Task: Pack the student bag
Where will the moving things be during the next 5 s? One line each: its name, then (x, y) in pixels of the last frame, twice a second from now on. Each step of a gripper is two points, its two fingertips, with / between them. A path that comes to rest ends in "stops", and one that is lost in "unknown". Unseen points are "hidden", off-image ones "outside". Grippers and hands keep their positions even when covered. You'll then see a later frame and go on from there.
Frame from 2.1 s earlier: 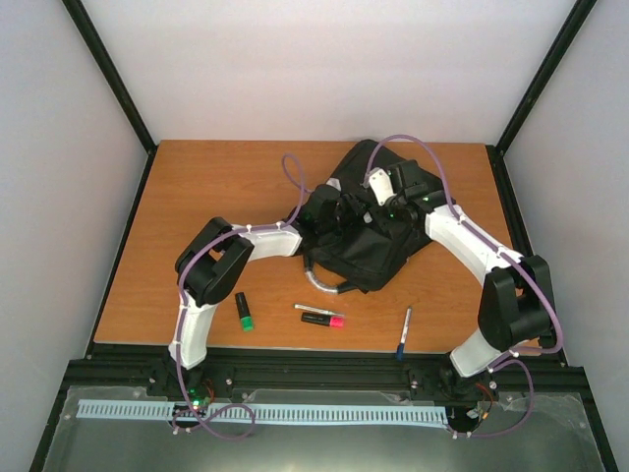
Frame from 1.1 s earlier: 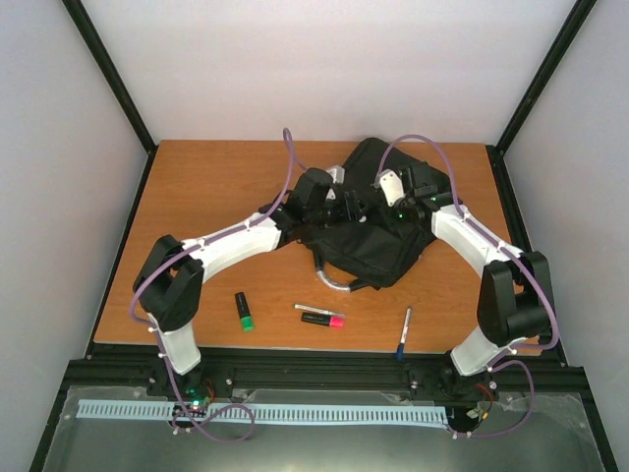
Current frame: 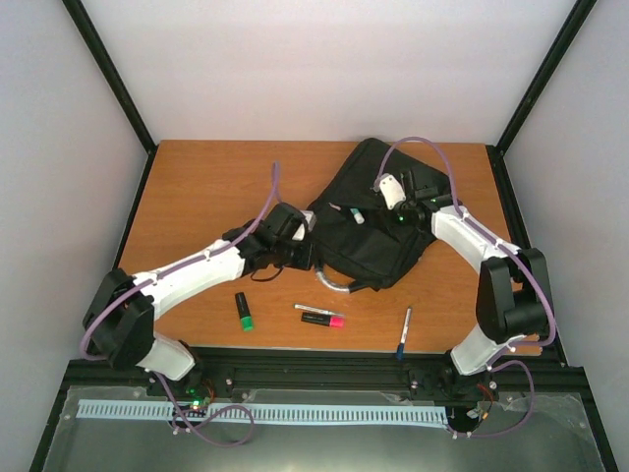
blue-capped white pen: (404, 332) (404, 332) (404, 332) (404, 332) (404, 332) (404, 332) hidden hidden hidden hidden (362, 333)
robot's left gripper: (310, 256)/(318, 257) (344, 226)/(344, 226) (363, 221)/(364, 221) (348, 221)/(354, 222) (351, 263)/(367, 273) (386, 311)/(400, 330) (397, 319)/(409, 341) (393, 319)/(401, 332) (372, 326)/(375, 330) (352, 336)/(354, 341) (359, 330)/(363, 337)

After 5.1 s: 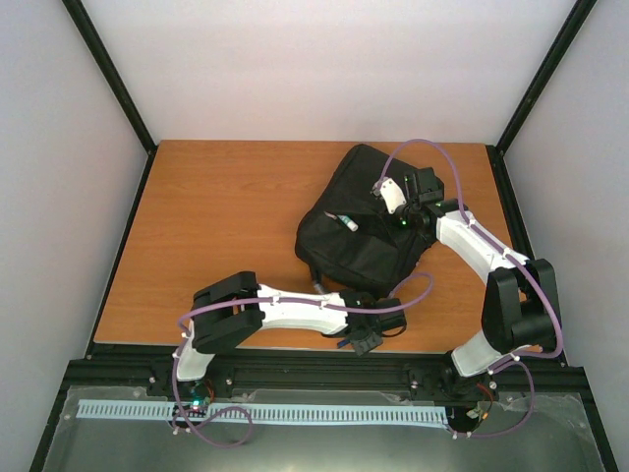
blue-capped white pen: (362, 333) (355, 324) (345, 304) (339, 263) (339, 232) (339, 242) (340, 245) (336, 243) (341, 227) (348, 220) (353, 220)
robot's left gripper: (361, 330)/(364, 336) (359, 332)/(360, 335) (348, 301)/(350, 304) (328, 237)/(331, 238) (338, 229)/(340, 228) (339, 242)/(341, 240) (340, 244)/(342, 243) (335, 241)/(337, 240) (340, 227)/(342, 225) (349, 217)/(352, 217) (356, 219)/(358, 219)

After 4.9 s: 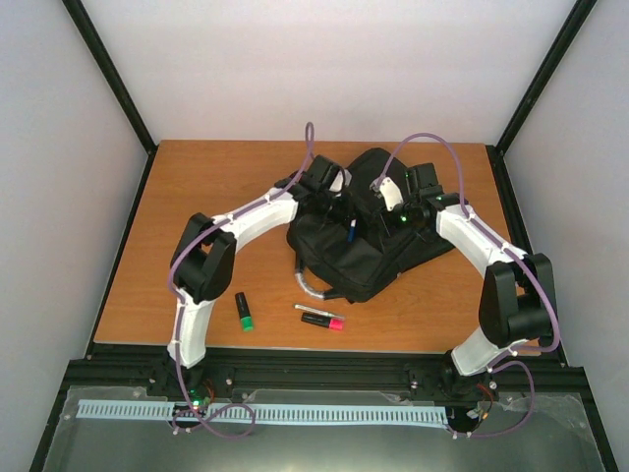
robot's left gripper: (356, 218)/(358, 217) (349, 227)/(363, 227) (330, 228)/(345, 231) (330, 241)/(336, 242) (344, 222)/(347, 223) (343, 220)/(353, 222) (313, 227)/(346, 234) (270, 254)/(305, 266) (297, 269)/(325, 296) (317, 304)/(326, 322) (320, 316)/(326, 333)

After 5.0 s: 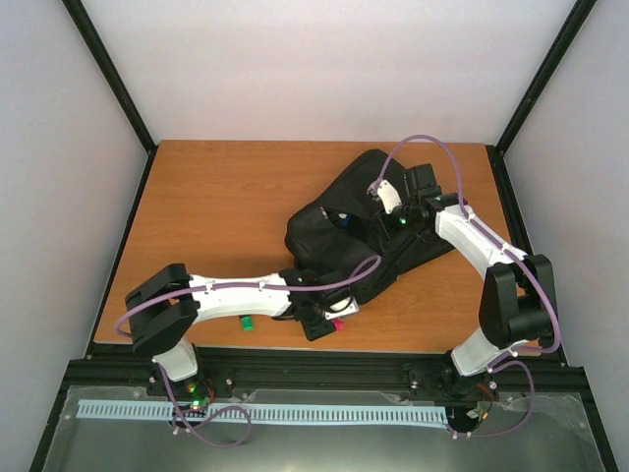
pink-capped black highlighter: (322, 321) (324, 323) (323, 323) (324, 323) (324, 324) hidden (330, 243) (339, 231) hidden hidden hidden
robot's left gripper: (320, 316)/(326, 333) (324, 321)/(329, 337) (324, 323)/(332, 343) (318, 319)/(327, 340) (315, 325)/(320, 338) (313, 327)/(317, 336) (321, 271)/(328, 278) (331, 245)/(339, 250) (347, 225)/(359, 232) (336, 228)/(345, 233) (345, 241)/(345, 241)

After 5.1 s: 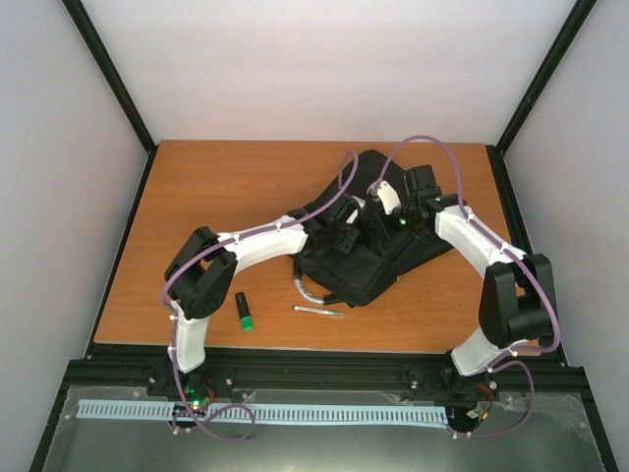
silver pen: (319, 311) (319, 311) (319, 311) (319, 311) (319, 311) (321, 311) (321, 311) (322, 313) (323, 317) (319, 321) (337, 298)
robot's left gripper: (350, 236)/(350, 236) (358, 226)/(358, 226) (342, 224)/(353, 231) (313, 260)/(328, 271) (307, 303)/(317, 315) (309, 307)/(319, 319) (311, 303)/(322, 317) (313, 308)/(322, 319) (309, 320)/(316, 328) (311, 330)/(313, 333) (321, 317)/(324, 319)

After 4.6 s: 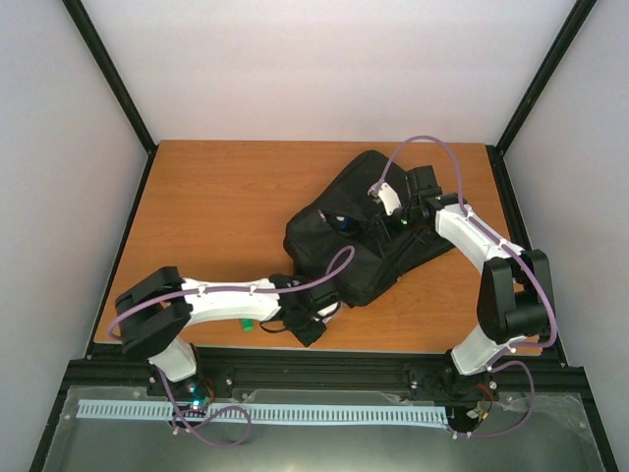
silver pen: (318, 322) (340, 294) (334, 255) (353, 238) (356, 234) (348, 240) (352, 236) (357, 227) stops
robot's left gripper: (311, 332)/(313, 335) (323, 309)/(325, 311) (320, 272)/(323, 274) (343, 254)/(346, 255) (344, 250)/(352, 255) (333, 260)/(341, 264) (345, 252)/(348, 254) (352, 234)/(355, 236) (346, 232)/(354, 236) (292, 267)/(309, 273) (238, 298)/(266, 298)

